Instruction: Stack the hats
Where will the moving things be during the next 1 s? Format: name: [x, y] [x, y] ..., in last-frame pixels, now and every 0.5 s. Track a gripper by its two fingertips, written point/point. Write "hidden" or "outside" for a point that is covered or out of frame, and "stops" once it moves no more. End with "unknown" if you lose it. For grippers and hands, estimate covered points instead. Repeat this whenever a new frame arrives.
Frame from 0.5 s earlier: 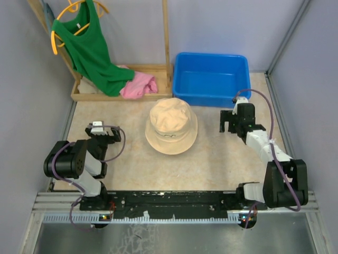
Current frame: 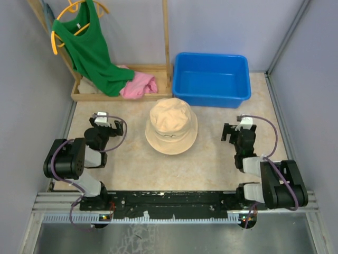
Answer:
robot's right gripper: [225, 129]/[243, 130] [226, 123]/[244, 124] [226, 120]/[244, 121]

